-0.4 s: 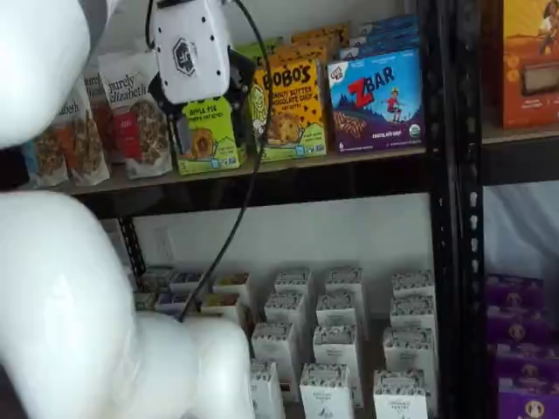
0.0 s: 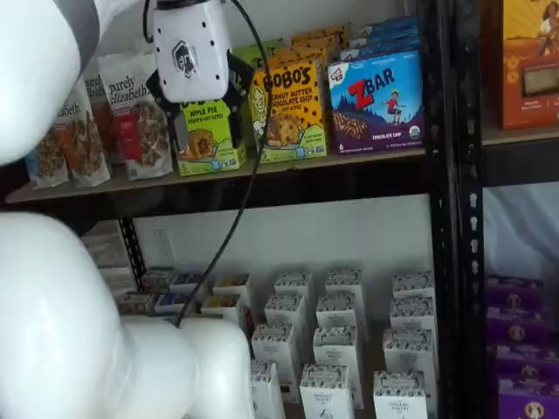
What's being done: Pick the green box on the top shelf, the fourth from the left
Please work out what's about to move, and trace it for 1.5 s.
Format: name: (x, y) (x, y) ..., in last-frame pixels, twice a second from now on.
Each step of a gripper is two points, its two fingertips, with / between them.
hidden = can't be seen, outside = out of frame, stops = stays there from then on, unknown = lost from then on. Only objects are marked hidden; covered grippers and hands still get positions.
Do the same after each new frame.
white gripper with black fingers: (179, 153)/(237, 147) (178, 149)/(235, 143) (172, 139)/(226, 133) (169, 127)/(219, 120)

